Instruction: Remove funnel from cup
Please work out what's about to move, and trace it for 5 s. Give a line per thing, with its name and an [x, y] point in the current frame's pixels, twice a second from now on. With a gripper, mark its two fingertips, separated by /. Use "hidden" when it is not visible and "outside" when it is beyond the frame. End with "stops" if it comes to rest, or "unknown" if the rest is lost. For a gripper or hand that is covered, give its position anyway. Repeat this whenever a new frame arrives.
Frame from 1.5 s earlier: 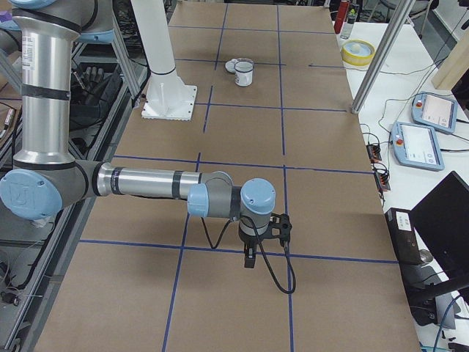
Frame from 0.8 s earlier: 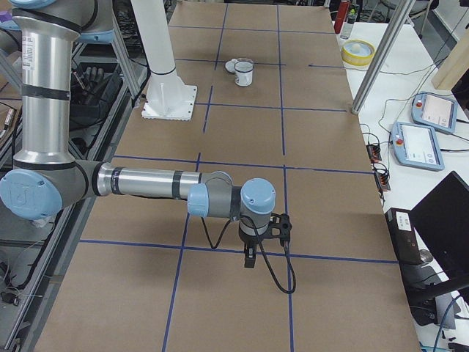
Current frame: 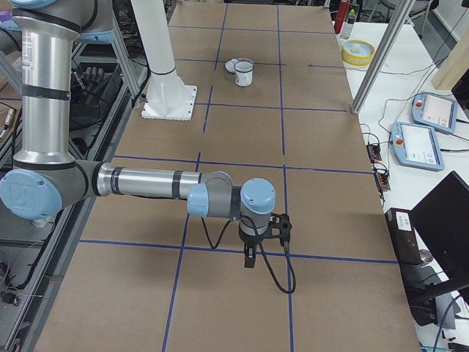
clear glass funnel: [244, 65] [244, 65] [244, 65] [244, 65] [244, 65] [244, 65] [245, 65] [257, 60] [269, 54] [282, 50] [296, 61]
robot's left gripper: outside [277, 13]/[272, 15] [263, 44]/[261, 45] [256, 58]/[257, 63] [248, 66]/[249, 73] [246, 68]/[246, 74] [246, 72]/[246, 72] [243, 62]/[243, 62] [255, 46]/[256, 46] [289, 48]/[289, 48] [308, 57]/[309, 57]

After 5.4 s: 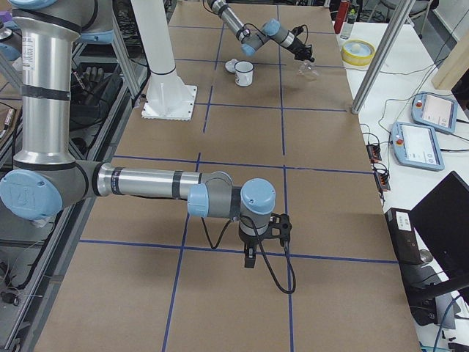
robot's left gripper: [312, 64]/[312, 63] [310, 65]/[314, 63] [300, 62]/[310, 59] [277, 45]/[282, 47] [253, 34]/[255, 39] [239, 48]/[240, 55] [238, 58]/[238, 65] [236, 60]/[235, 67] stops

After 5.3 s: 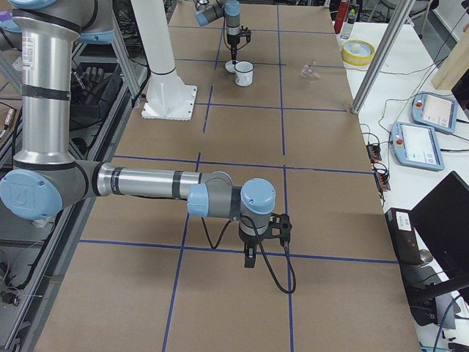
white lid with knob: [233, 66] [236, 61] [240, 56] [243, 54] [244, 59] [246, 63] stops
robot's left gripper: [234, 63]/[233, 67] [234, 51]/[233, 54] [237, 45]/[238, 47] [243, 52]/[243, 55] [245, 58]/[246, 61] [245, 59]/[246, 62] [245, 60]/[246, 64] [245, 61]/[246, 64] [244, 61]/[245, 64] stops

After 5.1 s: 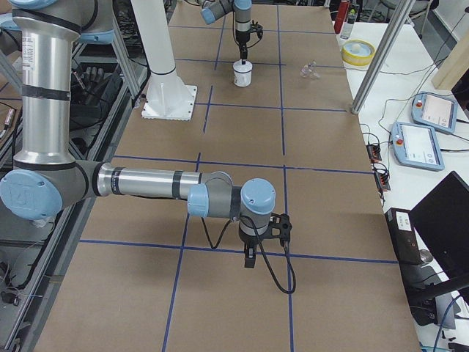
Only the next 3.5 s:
robot's left gripper: [241, 62]/[242, 66] [241, 55]/[243, 63] [259, 28]/[256, 36] [265, 6]/[262, 13] outside outside stops

